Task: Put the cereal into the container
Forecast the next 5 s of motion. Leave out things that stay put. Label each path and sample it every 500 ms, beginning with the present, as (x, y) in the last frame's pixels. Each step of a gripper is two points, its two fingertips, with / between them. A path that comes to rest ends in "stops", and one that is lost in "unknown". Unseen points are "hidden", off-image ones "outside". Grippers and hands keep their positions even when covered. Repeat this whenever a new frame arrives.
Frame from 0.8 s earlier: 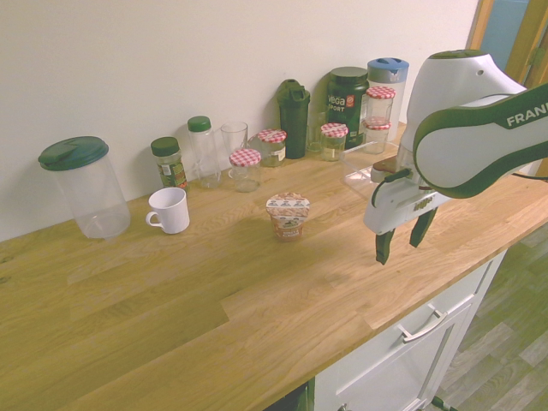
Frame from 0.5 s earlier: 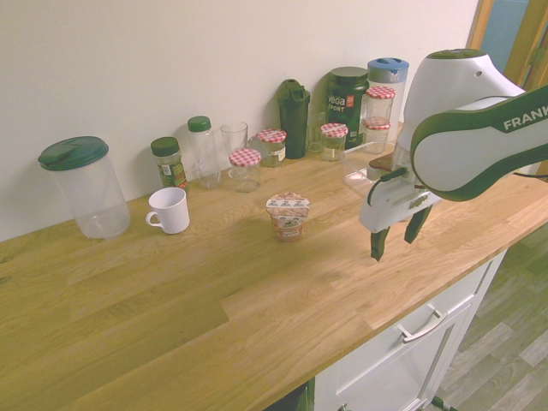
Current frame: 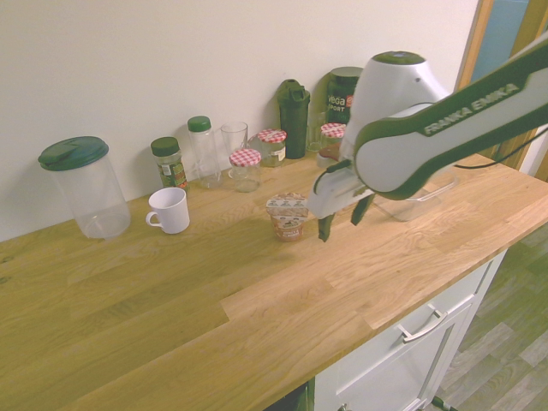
small cereal cup: (288, 217) (284, 216) (278, 214) (272, 213) (268, 213) (266, 214) (276, 199) (318, 153) (397, 138) (397, 148) (400, 156)
robot gripper: (324, 241)/(355, 225) (282, 234)/(312, 217) (264, 231)/(295, 215) (257, 230)/(287, 215) (252, 232)/(282, 216) (252, 229)/(278, 216) (261, 213)/(287, 201) (299, 164)/(327, 154) (378, 148)/(405, 141) (378, 157)/(406, 149) (381, 164)/(409, 156)

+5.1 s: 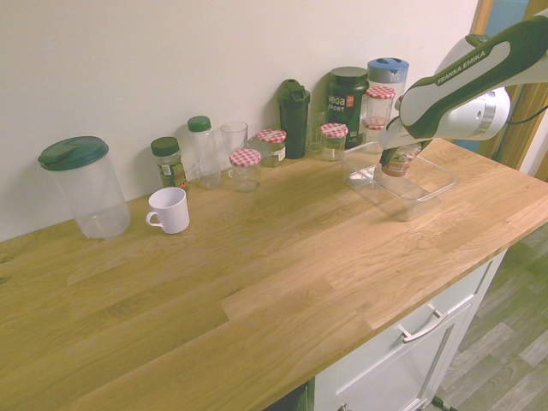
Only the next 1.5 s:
small cereal cup: (400, 157) (398, 172) stops
robot gripper: (382, 165)/(409, 157) (380, 180)/(407, 172) (380, 184)/(410, 175) (391, 175)/(420, 167)

